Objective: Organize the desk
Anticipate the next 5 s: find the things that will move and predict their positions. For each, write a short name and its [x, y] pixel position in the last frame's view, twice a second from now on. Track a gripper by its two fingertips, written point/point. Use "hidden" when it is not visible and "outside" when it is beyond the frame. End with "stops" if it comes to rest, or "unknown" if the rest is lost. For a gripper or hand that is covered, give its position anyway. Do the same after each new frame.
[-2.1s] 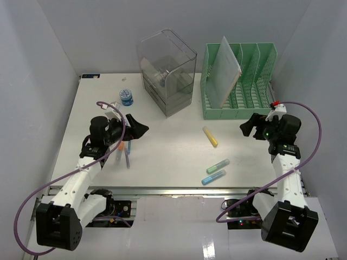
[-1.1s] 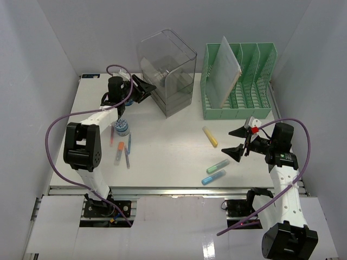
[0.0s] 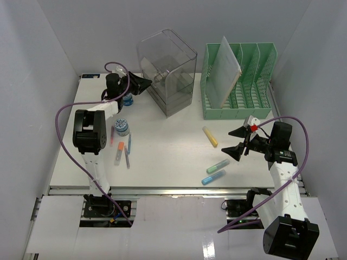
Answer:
clear hinged organizer lid: [159, 63] [159, 63] [159, 63] [155, 62] [152, 60] [151, 60] [150, 60] [150, 60] [149, 59] stops
robot's left gripper: [150, 84]/[151, 81] [152, 83]/[152, 82] [150, 83]/[150, 82] [140, 81]/[140, 81] [135, 78]/[135, 77] [133, 75]/[133, 74] [132, 73]/[132, 73] [132, 74]/[132, 74] [132, 75]/[130, 69] [116, 83]/[120, 75] [117, 96]/[129, 95]
robot's right gripper: [221, 148]/[228, 133] [221, 148]/[228, 133] [215, 152]/[221, 136] [179, 126]/[188, 111] [154, 98]/[167, 90] [148, 93]/[161, 88] [144, 96]/[155, 94] [143, 86]/[149, 85] [145, 85]/[146, 85] [145, 83]/[146, 83] [145, 81]/[145, 81]

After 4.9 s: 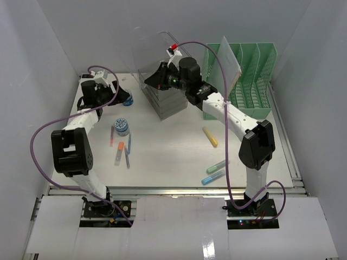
blue jar with patterned lid: [126, 97] [126, 97] [126, 97] [127, 98] [129, 98] [136, 86] [148, 76] [155, 83] [162, 84] stops
robot's left gripper: [117, 96]/[128, 94] [118, 87]/[131, 90] [119, 92]/[132, 94] [120, 94]/[131, 96] [122, 98]/[131, 96] [130, 86]/[132, 81] [146, 76]/[146, 72] [148, 78]/[151, 73] [144, 81]/[148, 76] [118, 92]/[130, 86] [110, 123]/[126, 118]

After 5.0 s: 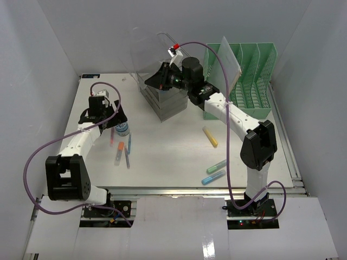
blue jar with patterned lid: [122, 127] [122, 127] [123, 126] [125, 118] [129, 97] [135, 87] [137, 73] [145, 72] [151, 73] [154, 73] [155, 74]
robot's left gripper: [111, 124]/[126, 118] [115, 131]/[130, 127] [116, 129]/[128, 125] [120, 120]/[131, 115] [125, 103]/[132, 96] [132, 91]/[136, 83] [136, 78]/[138, 70] [144, 73]/[146, 65] [144, 75]/[149, 66] [139, 86]/[144, 76] [128, 88]/[132, 78]

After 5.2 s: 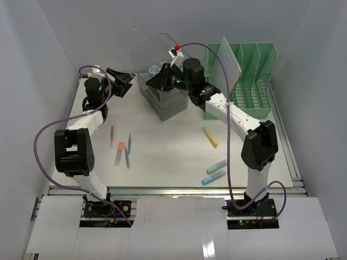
clear hinged organizer lid: [147, 58] [147, 58] [156, 67] stops
clear organizer drawer: [163, 95] [163, 95] [163, 95] [163, 95] [164, 95] [163, 96] [156, 99] [151, 101] stops
robot's left gripper: [131, 84]/[134, 75] [132, 84]/[134, 75] [129, 103]/[133, 93] [142, 105]/[145, 98] [148, 96]/[149, 92] [149, 93]/[149, 92] [146, 96]/[146, 96] [136, 107]/[138, 102] [120, 108]/[126, 100] [106, 123]/[117, 115] [110, 137]/[121, 130]
robot's right gripper: [146, 83]/[147, 83] [149, 98]/[158, 95] [179, 130]/[182, 115] [197, 138]/[197, 125] [201, 138]/[201, 126] [204, 138]/[203, 126] [205, 136]/[205, 125] [205, 135]/[211, 124] [206, 145]/[218, 134] [205, 141]/[215, 132] [207, 137]/[209, 136]

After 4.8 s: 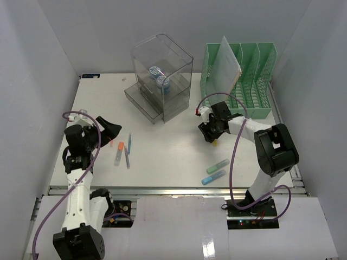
yellow highlighter: [210, 136] [203, 139] [152, 126] hidden hidden [146, 109] stops
orange-capped highlighter: [119, 153] [119, 153] [119, 153] [119, 153] [119, 153] [119, 153] [119, 153] [119, 153] [118, 149] [131, 107] [140, 96]
robot's left gripper: [109, 134]/[120, 126] [111, 142]/[123, 134] [111, 149]/[122, 138] [111, 153]/[123, 142] [113, 157]/[124, 146] [112, 152]/[122, 145] [113, 155]/[123, 150] [115, 156]/[122, 154] [116, 153]/[120, 151] [127, 117]/[131, 114] [142, 96]/[144, 93]
robot's right gripper: [206, 140]/[212, 135] [204, 143]/[205, 141] [147, 119]/[147, 116] [142, 101]/[143, 98] [137, 118]/[144, 101] [180, 145]/[179, 127] [199, 149]/[198, 131] [205, 145]/[203, 128] [209, 144]/[208, 127] stops

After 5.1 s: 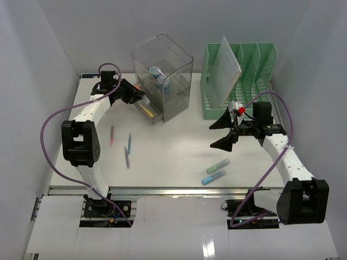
orange-capped highlighter: [142, 94] [151, 100] [151, 101] [153, 100] [152, 100] [151, 101] [151, 101] hidden hidden hidden [149, 102]
green highlighter: [218, 166] [218, 166] [218, 166] [218, 166] [217, 166] [216, 165] [190, 136] [141, 109] hidden hidden [140, 105]
robot's left gripper: [142, 97]/[144, 94] [142, 102]/[150, 89] [118, 106]/[131, 100] [119, 138]/[131, 134] [124, 151]/[135, 148] [127, 160]/[137, 158] [133, 169]/[142, 168] [135, 172]/[143, 171] [135, 172]/[143, 171] [137, 172]/[143, 173] [135, 167]/[141, 167]
robot's right gripper: [210, 144]/[209, 128] [210, 147]/[210, 130] [222, 167]/[217, 148] [226, 170]/[219, 158] [226, 167]/[221, 159] [223, 165]/[220, 160] [196, 137]/[195, 133] [145, 114]/[147, 110] [145, 104]/[148, 101] [135, 116]/[145, 100] [187, 136]/[187, 119]

